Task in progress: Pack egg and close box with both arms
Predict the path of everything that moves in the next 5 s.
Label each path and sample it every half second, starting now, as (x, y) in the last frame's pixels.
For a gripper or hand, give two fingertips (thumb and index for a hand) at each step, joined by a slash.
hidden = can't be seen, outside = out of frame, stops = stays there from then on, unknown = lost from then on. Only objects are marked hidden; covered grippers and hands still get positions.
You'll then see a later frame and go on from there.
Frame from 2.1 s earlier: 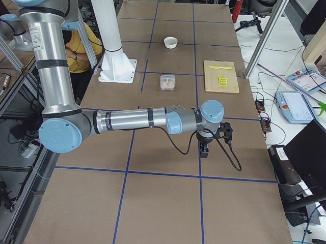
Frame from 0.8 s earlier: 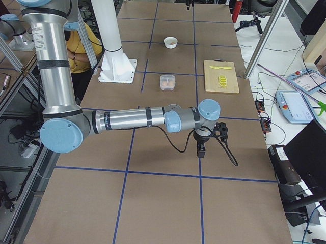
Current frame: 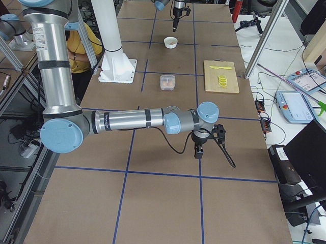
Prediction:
robot's left gripper: (174, 30)/(173, 33) (173, 34)/(170, 37) (172, 37)/(169, 40) (171, 39)/(168, 42) (170, 41)/(167, 44) (171, 42)/(168, 45) stops

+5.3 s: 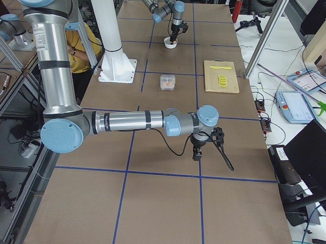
brown egg: (172, 43) (174, 40) (175, 40) (175, 46) (169, 58) (163, 70) (163, 72) (164, 73) (165, 75) (165, 76) (165, 77)
robot's left gripper: (173, 43)/(170, 46) (173, 40)/(171, 43) (174, 38)/(172, 41) (175, 45)/(172, 47) (166, 60)/(163, 62) (161, 70)/(159, 72) (162, 72)/(159, 74) (163, 73)/(160, 75) (164, 74)/(161, 76) (164, 74)/(161, 77) (167, 71)/(164, 74)
robot's right gripper: (193, 142)/(194, 158) (193, 142)/(194, 158) (193, 142)/(194, 158) (193, 141)/(194, 157) (193, 140)/(194, 156) (193, 140)/(194, 156) (193, 140)/(194, 156) (193, 140)/(194, 156) (193, 140)/(194, 156) (192, 139)/(193, 155) (191, 136)/(193, 151)

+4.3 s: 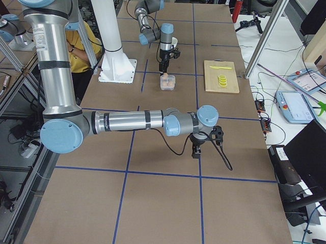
hand on the right: outside outside outside outside (50, 29)/(44, 30) (51, 29)/(45, 30) (52, 30)/(45, 30) (52, 30)/(46, 30) outside outside (60, 41)/(56, 44)
robot's left gripper: (164, 74)/(161, 77) (166, 73)/(162, 76) (172, 62)/(169, 64) (184, 48)/(180, 50) (189, 42)/(185, 44) (189, 41)/(185, 44) (191, 40)/(186, 42) (193, 32)/(189, 35) (200, 11)/(194, 16) outside outside/(181, 2)
robot's right gripper: (192, 139)/(193, 155) (192, 138)/(193, 154) (190, 129)/(192, 144) (185, 113)/(185, 126) (172, 97)/(170, 108) (170, 84)/(168, 94) (171, 72)/(168, 82) (173, 88)/(171, 98) (187, 123)/(188, 137) (193, 149)/(195, 167) (196, 151)/(198, 169)

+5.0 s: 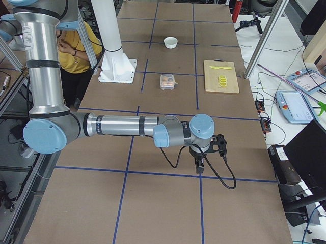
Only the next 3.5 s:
hand on the right: (60, 41)/(56, 44) (61, 53)/(57, 56) (61, 64)/(58, 68) (62, 76)/(59, 80) (62, 81)/(60, 85) (63, 86)/(61, 89) (64, 89)/(63, 93) (65, 91)/(64, 94)
robot's right gripper: (196, 151)/(198, 169) (196, 151)/(198, 169) (195, 154)/(197, 172) (195, 154)/(197, 172) (194, 156)/(196, 173) (190, 160)/(190, 178) (187, 161)/(187, 179) (189, 155)/(190, 172)

